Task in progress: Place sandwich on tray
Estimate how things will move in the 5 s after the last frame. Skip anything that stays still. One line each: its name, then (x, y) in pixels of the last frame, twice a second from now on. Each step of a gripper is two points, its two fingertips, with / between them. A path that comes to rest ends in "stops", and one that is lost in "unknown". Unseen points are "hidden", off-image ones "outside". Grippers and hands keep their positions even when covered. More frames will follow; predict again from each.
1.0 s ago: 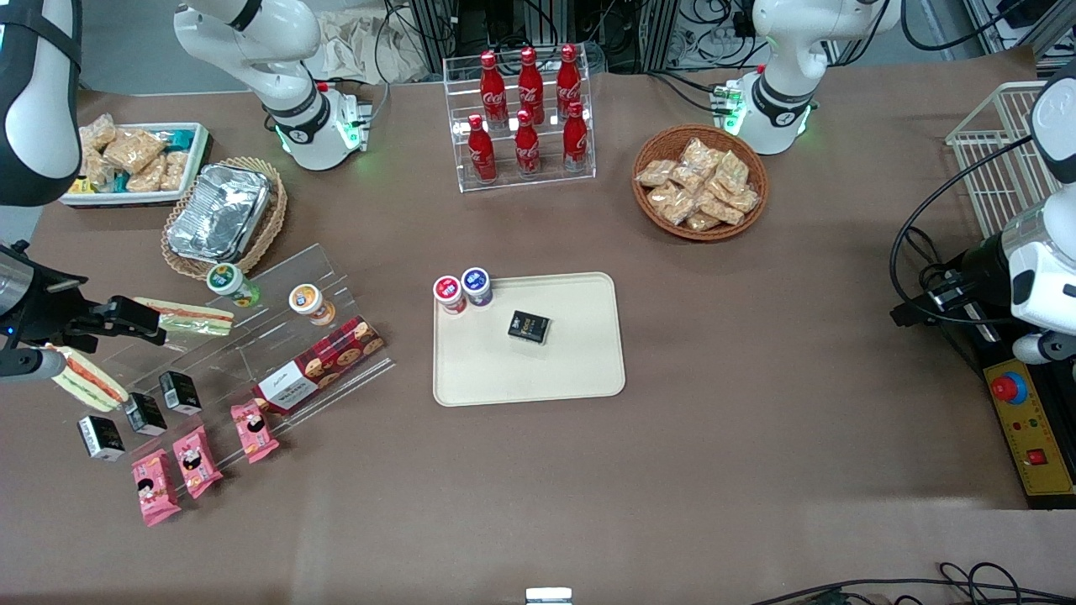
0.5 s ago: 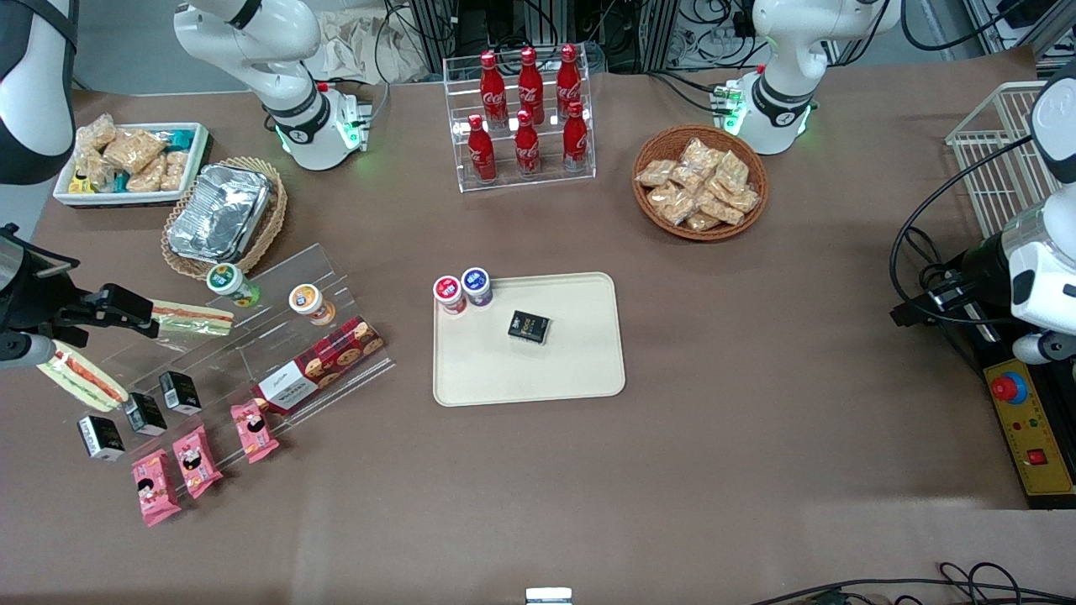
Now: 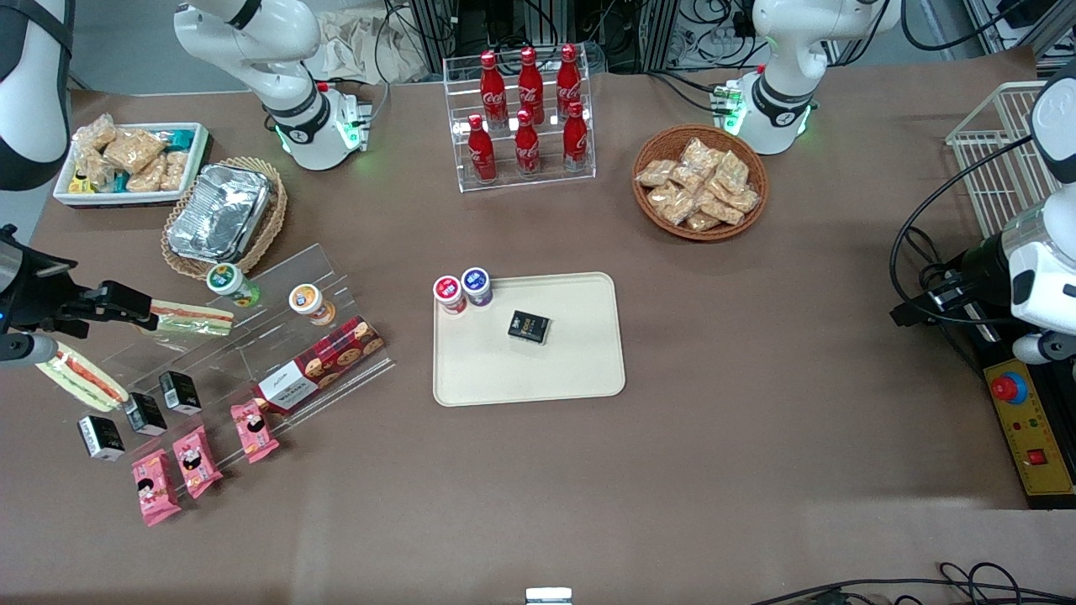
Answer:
wrapped triangular sandwich: (79, 375) (79, 375) (79, 375) (79, 375) (79, 375) (79, 375) (79, 375) (79, 382) (57, 388) (89, 383) (201, 353)
gripper: (91, 331)/(154, 324) (26, 325)/(91, 317) (11, 343)/(77, 324) outside/(57, 338) (12, 377)/(61, 336) (27, 381)/(70, 340) (38, 385)/(78, 344) (48, 382)/(71, 358) (32, 381)/(41, 372) (50, 382)/(59, 370) (172, 346)/(179, 334)

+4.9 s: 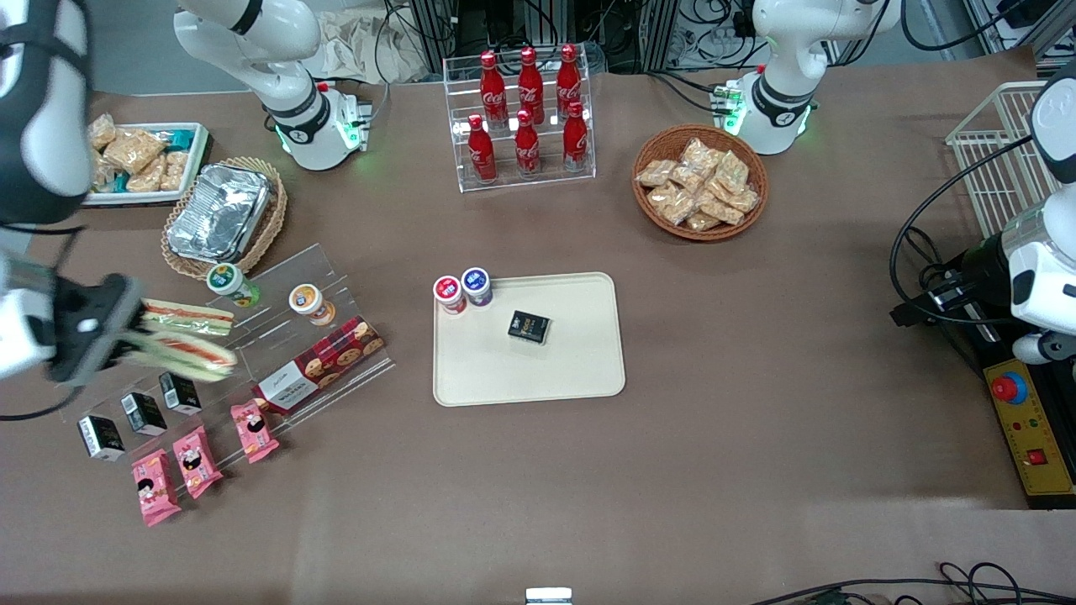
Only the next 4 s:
wrapped triangular sandwich: (180, 353) (328, 356) (477, 359) (518, 368) stops
gripper: (147, 348)/(154, 336) (322, 317)/(328, 307) (455, 348)/(459, 338) (500, 369)/(504, 360) (498, 377)/(508, 355) (456, 397)/(483, 356) (360, 401)/(399, 362) (270, 365)/(324, 336) (164, 343)/(225, 328)

